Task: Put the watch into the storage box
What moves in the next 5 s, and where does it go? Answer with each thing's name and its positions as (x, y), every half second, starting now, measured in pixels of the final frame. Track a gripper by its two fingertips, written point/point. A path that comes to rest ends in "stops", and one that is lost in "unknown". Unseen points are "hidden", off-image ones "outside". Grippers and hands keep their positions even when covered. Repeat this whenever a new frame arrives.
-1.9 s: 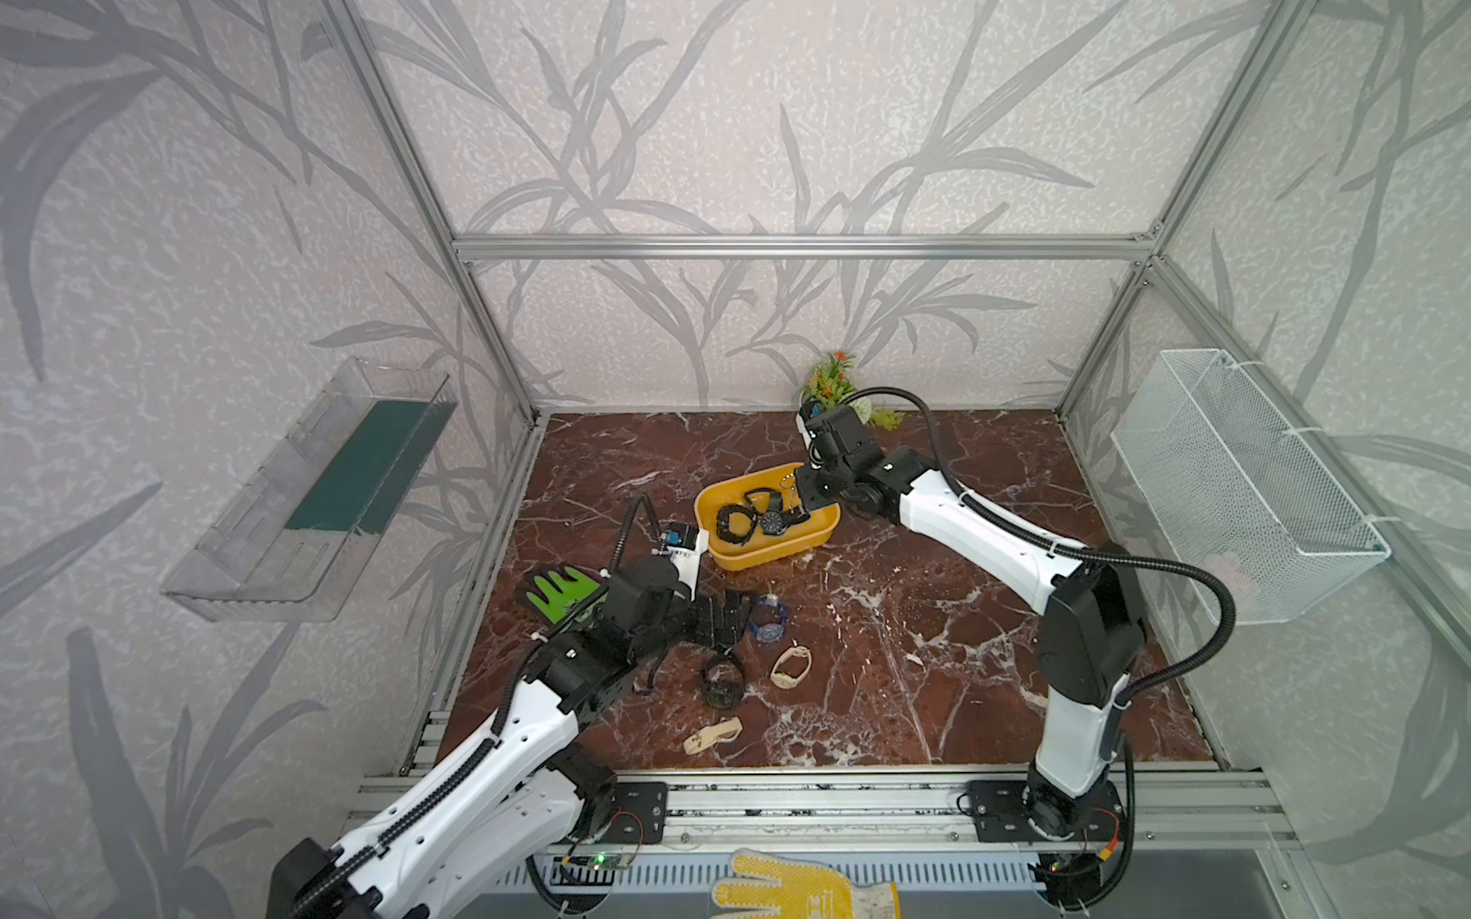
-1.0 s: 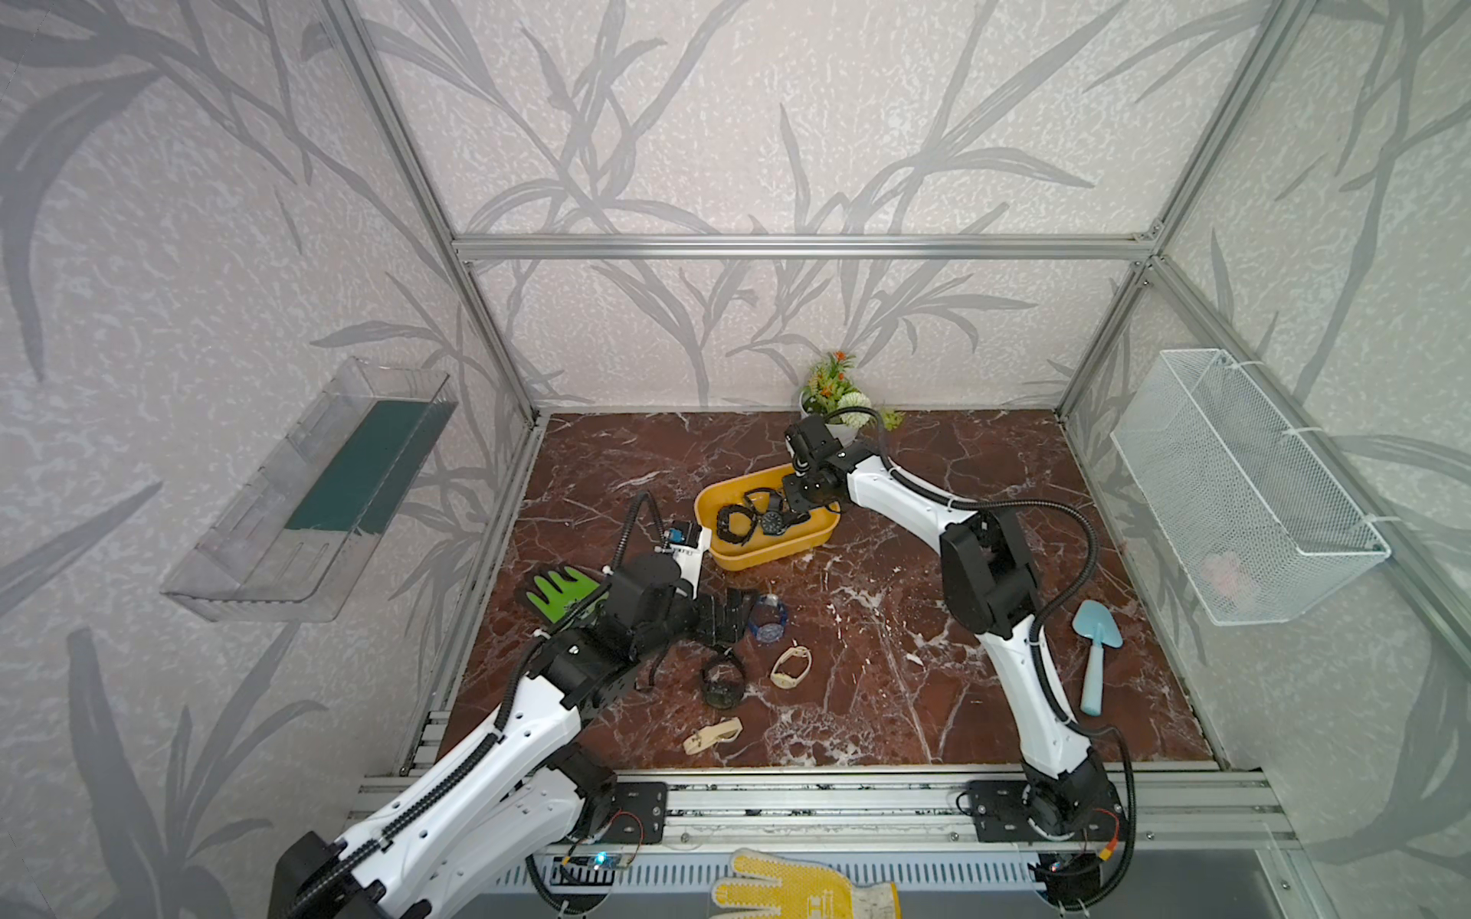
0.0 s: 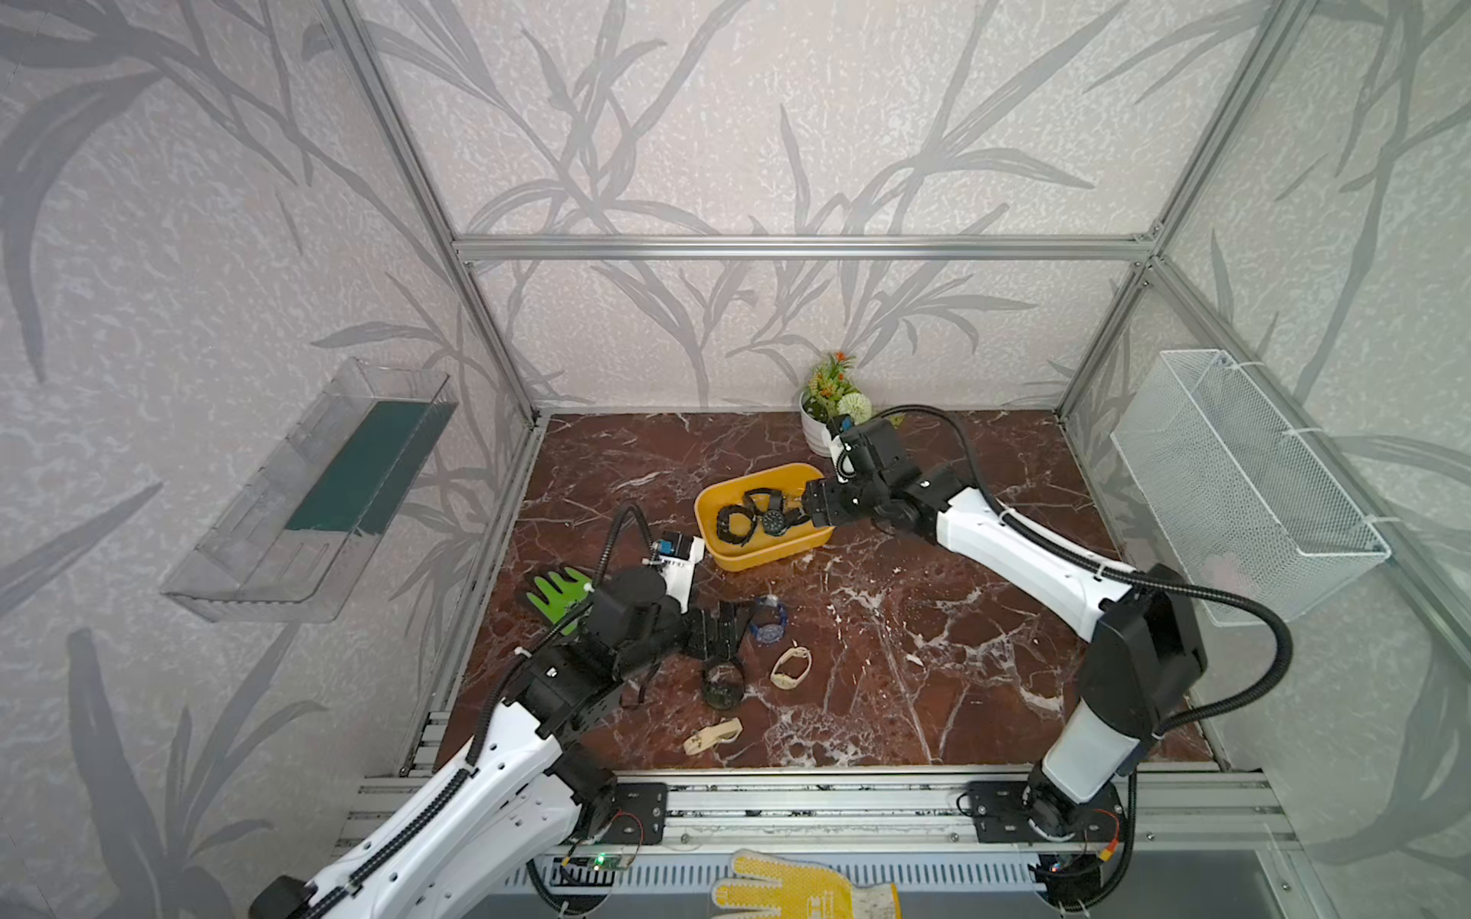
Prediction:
beige looped watch: (791, 666) (791, 666) (791, 666) (791, 666) (789, 665) (792, 663) (799, 649) (794, 565) (790, 502) stops
left gripper: (752, 604)/(733, 650) (757, 640)/(735, 686) (762, 675)/(737, 721) (761, 687)/(735, 733) (761, 687)/(735, 733) (761, 686)/(735, 732) (759, 682)/(735, 728) (756, 668)/(737, 713) (752, 655)/(738, 702) (746, 649)/(738, 698) (744, 646)/(738, 697)
right gripper: (802, 489)/(814, 526) (805, 560)/(816, 595) (808, 631)/(818, 664) (795, 650)/(807, 678) (790, 651)/(802, 675) (788, 652)/(799, 673) (792, 640)/(803, 658) (789, 553)/(800, 571) (786, 489)/(795, 506) (779, 493)/(791, 509) (779, 477)/(795, 502)

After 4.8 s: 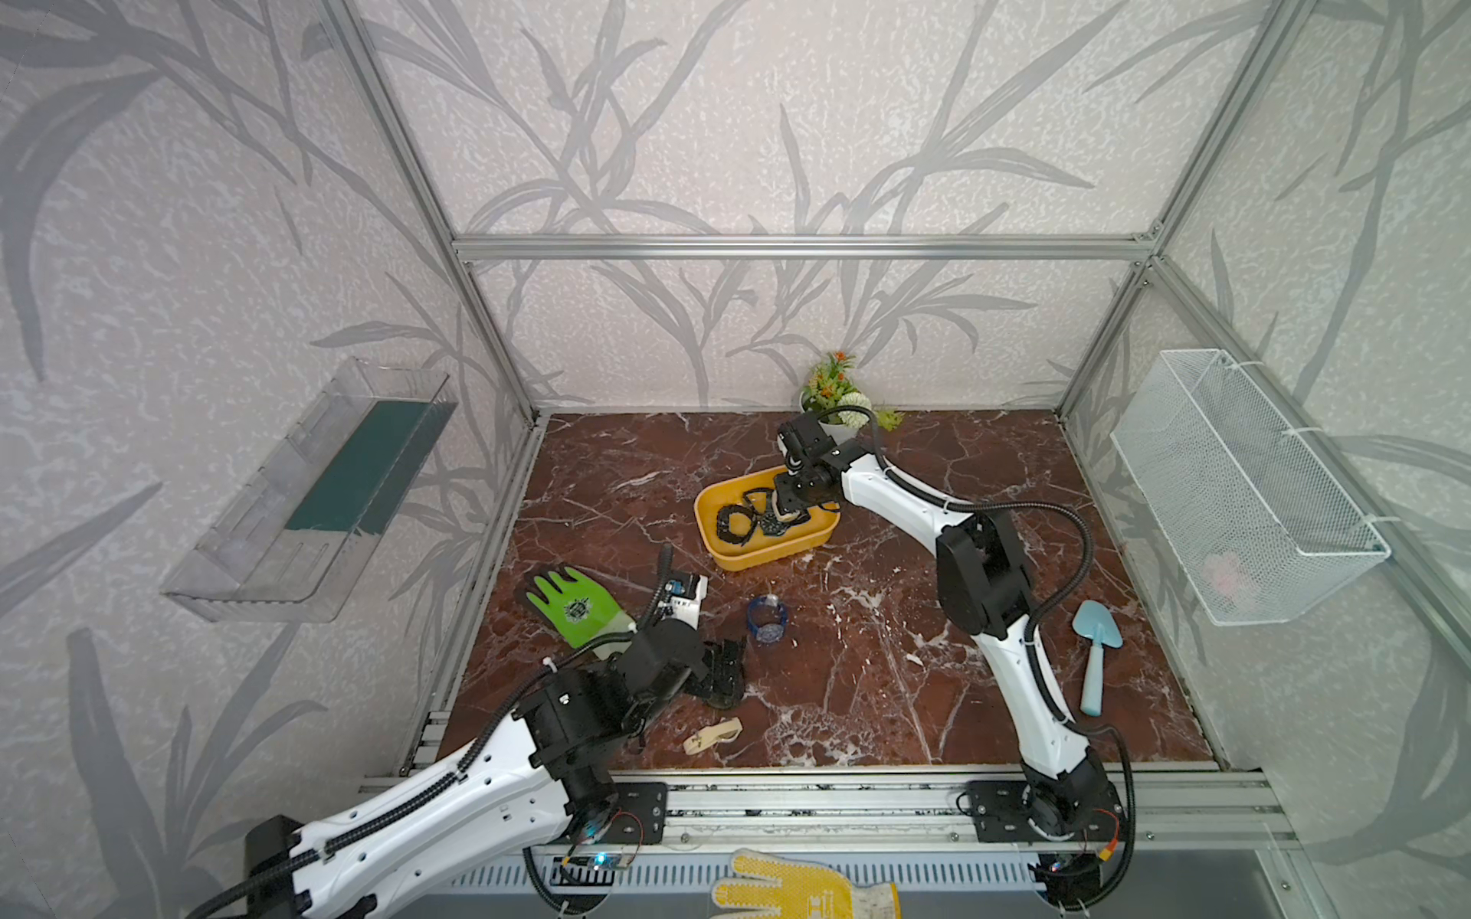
blue watch: (765, 618) (765, 618) (765, 618) (765, 618) (766, 618) (768, 623) (770, 629) (768, 607) (763, 548) (765, 527) (766, 525)
left gripper: (745, 648)/(738, 698) (743, 642)/(738, 692) (748, 631)/(741, 671) (755, 606)/(745, 640) (768, 602)/(756, 632) (775, 607)/(759, 634) (775, 615)/(761, 634) (771, 593)/(760, 612) (767, 534)/(755, 555) (767, 513)/(756, 533) (760, 499)/(751, 529)
right gripper: (775, 492)/(793, 510) (793, 480)/(805, 516) (821, 585)/(836, 625) (812, 648)/(835, 690) stops

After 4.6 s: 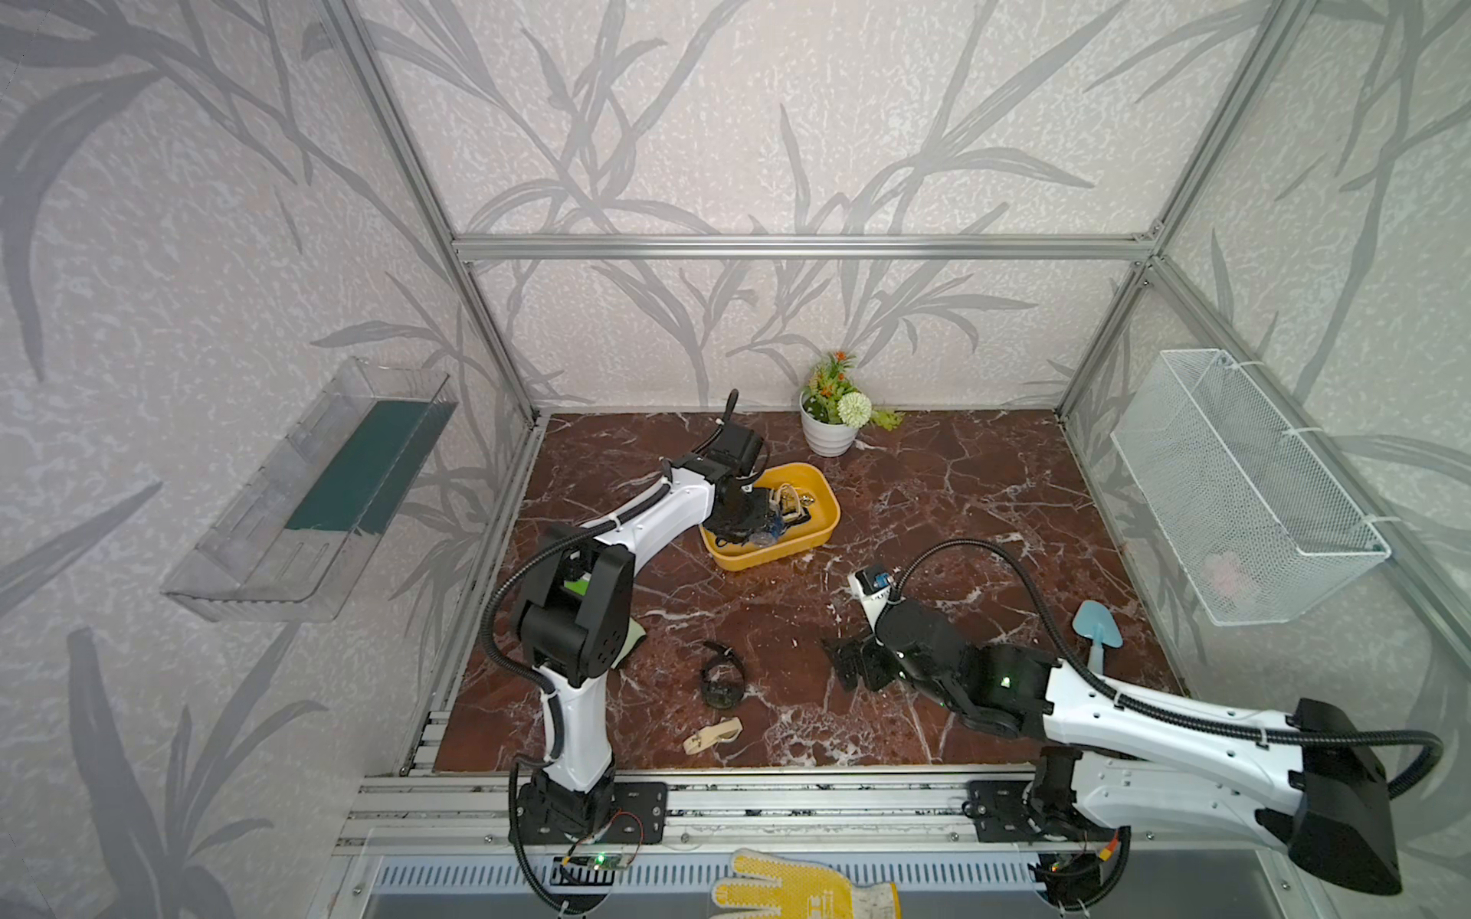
chunky black watch: (724, 678) (724, 678) (724, 678) (724, 678) (724, 678) (724, 678) (727, 680) (736, 677) (746, 666) (765, 631) (787, 555)
left gripper: (768, 512)/(756, 533) (759, 497)/(750, 528) (749, 482)/(745, 524) (723, 586)/(718, 625) (726, 640)/(719, 679) (730, 659)/(719, 697) (735, 667)/(721, 695) (742, 664)/(729, 684) (749, 655)/(738, 673) (764, 619)/(754, 639) (786, 544)/(776, 564)
right gripper: (823, 643)/(843, 687) (818, 640)/(839, 685) (814, 636)/(834, 682) (795, 636)/(819, 681) (784, 640)/(809, 684) (778, 645)/(805, 688) (767, 680)/(798, 724) (766, 693)/(802, 737) (773, 689)/(807, 734) (789, 679)/(820, 726) (809, 668)/(837, 715)

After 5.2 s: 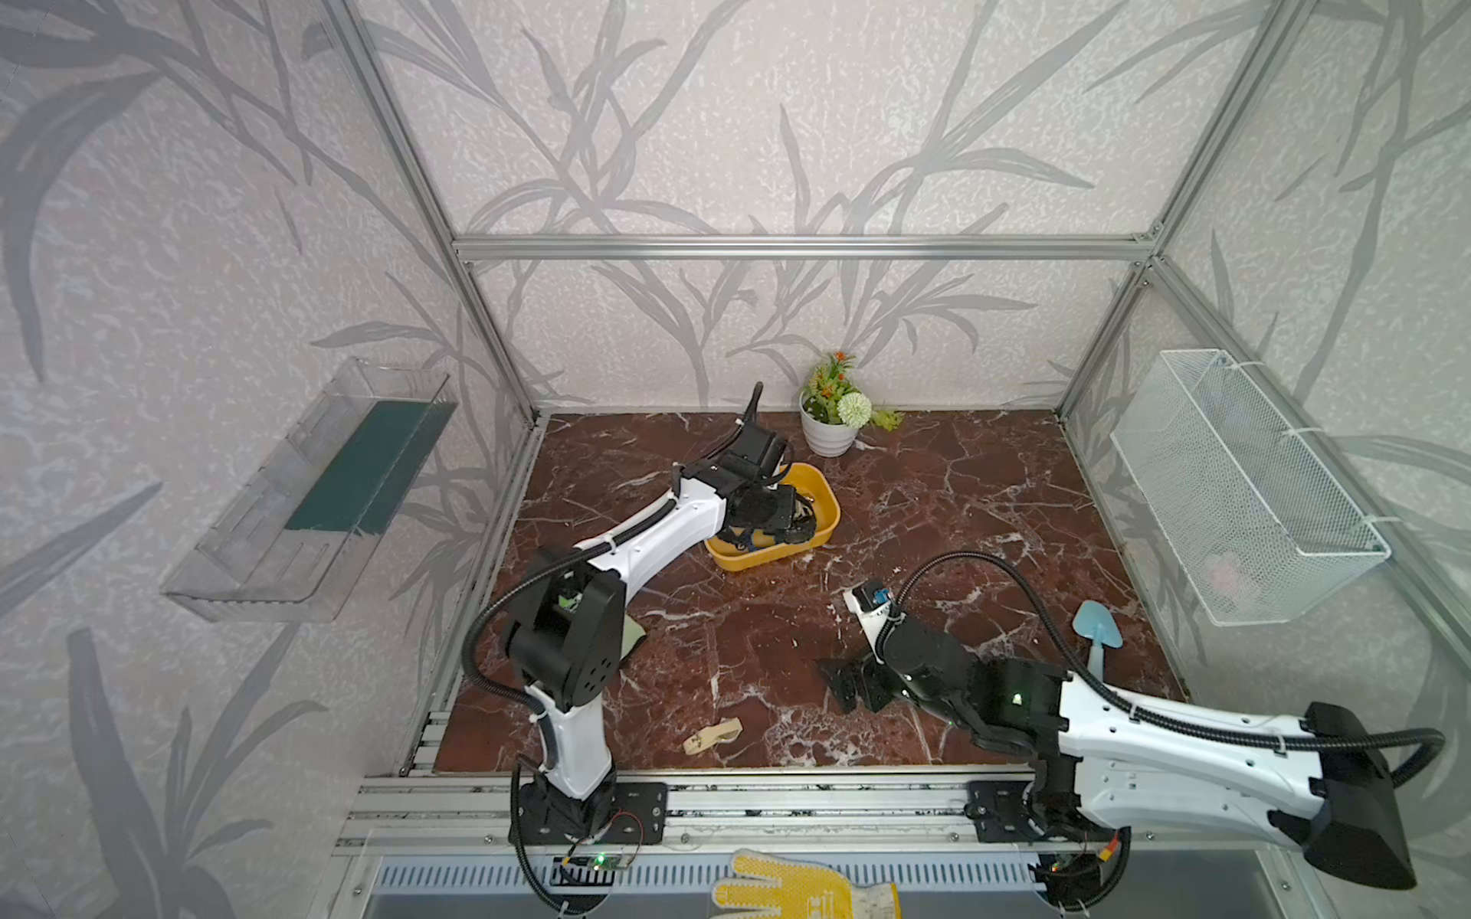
tan strap watch: (713, 735) (713, 735) (713, 735) (713, 735) (713, 735) (713, 735) (713, 735) (713, 735) (708, 727) (714, 710) (732, 692)
left gripper: (795, 508)/(784, 528) (801, 495)/(788, 516) (806, 482)/(792, 506) (796, 482)/(784, 516) (757, 534)/(745, 580) (716, 623)/(692, 674) (710, 646)/(682, 699) (701, 658)/(677, 711) (699, 662)/(676, 715) (701, 660)/(679, 713) (712, 657)/(689, 708)
right gripper: (816, 664)/(843, 710) (820, 663)/(845, 708) (823, 662)/(846, 708) (819, 662)/(843, 708) (807, 670)/(834, 715) (787, 697)/(818, 739) (750, 735)/(780, 772) (723, 739)/(755, 770) (713, 727)/(741, 757) (718, 711)/(739, 738) (737, 694)/(754, 718)

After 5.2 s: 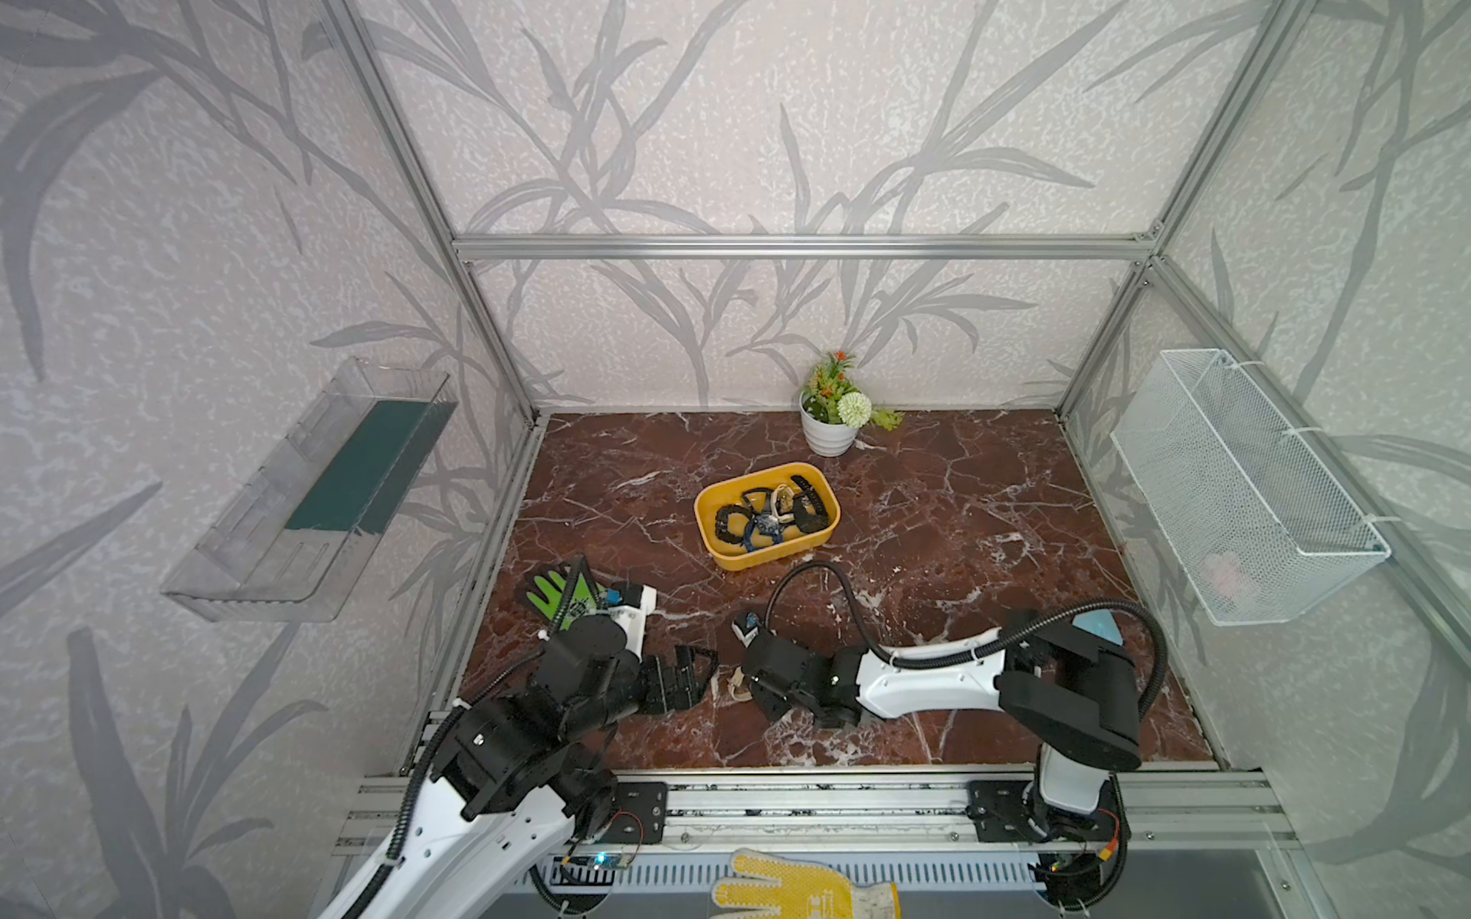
tan strap watch: (740, 685) (773, 641) (785, 600) (798, 570) (810, 584) (814, 588) (814, 588) (812, 588) (814, 581) (796, 552) (758, 528)
left gripper: (717, 655)/(694, 705) (731, 641)/(711, 689) (739, 636)/(718, 683) (744, 631)/(724, 677) (741, 626)/(722, 672) (739, 623)/(722, 671) stops
right gripper: (747, 687)/(763, 710) (776, 634)/(789, 658) (784, 570)/(796, 596) (793, 524)/(805, 553) (807, 550)/(820, 581) (807, 571)/(821, 600) (803, 583)/(817, 607) (802, 587)/(814, 607) (811, 584)/(821, 604) (794, 551)/(804, 573) (746, 519)/(759, 541)

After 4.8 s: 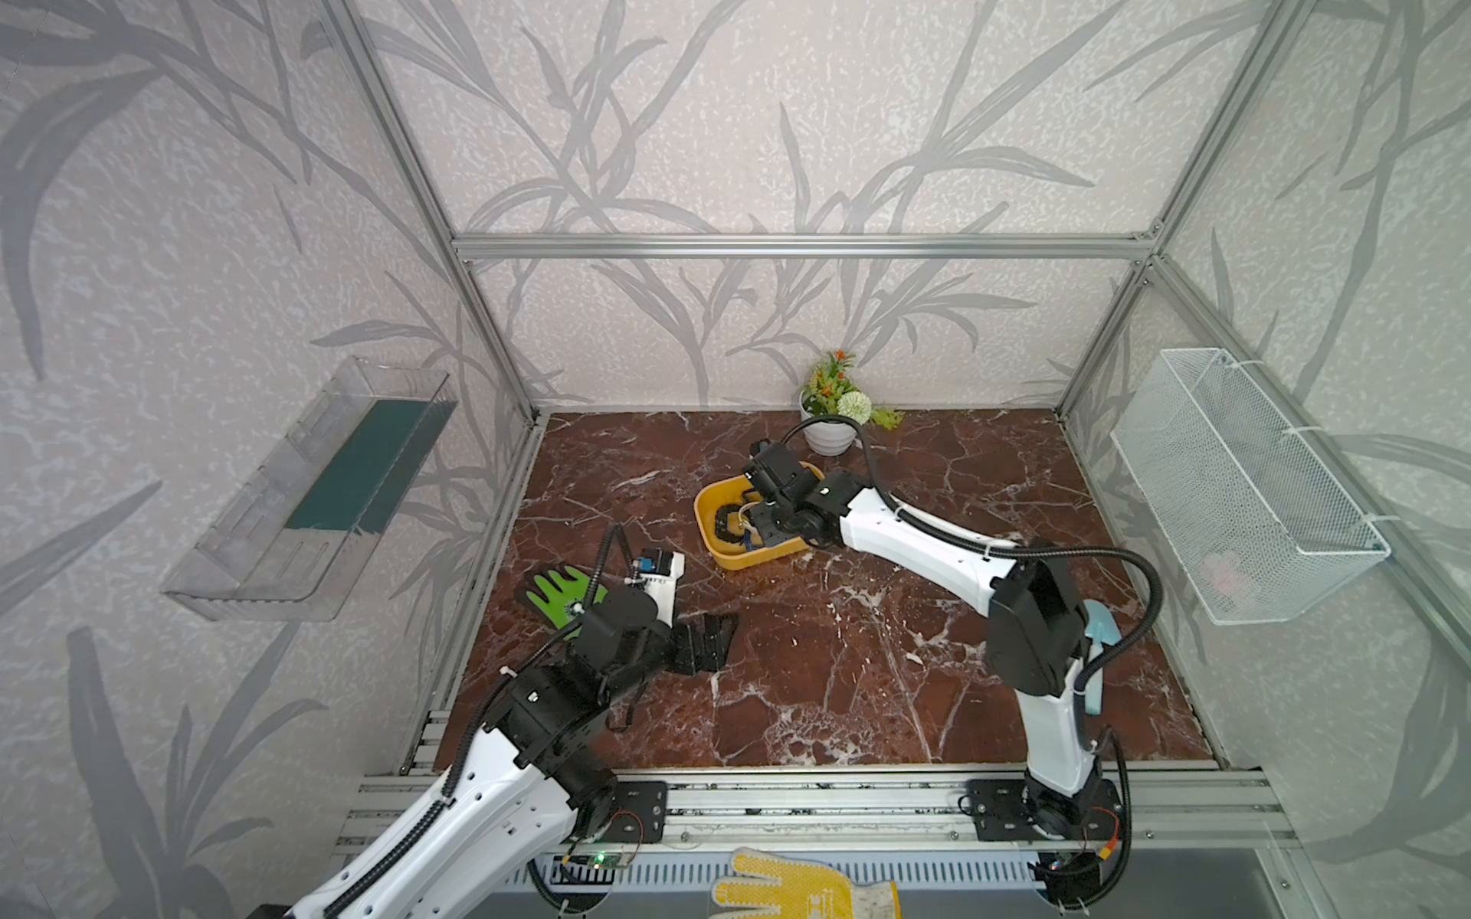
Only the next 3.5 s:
left gripper: (738, 616)/(722, 666) (726, 613)/(713, 666) (705, 598)/(700, 643) (675, 583)/(678, 620) (627, 567)/(632, 597) (638, 544)/(643, 574) stops
right gripper: (754, 519)/(765, 540) (733, 519)/(749, 542) (812, 523)/(827, 558) (889, 531)/(902, 573) (944, 552)/(953, 588) stops

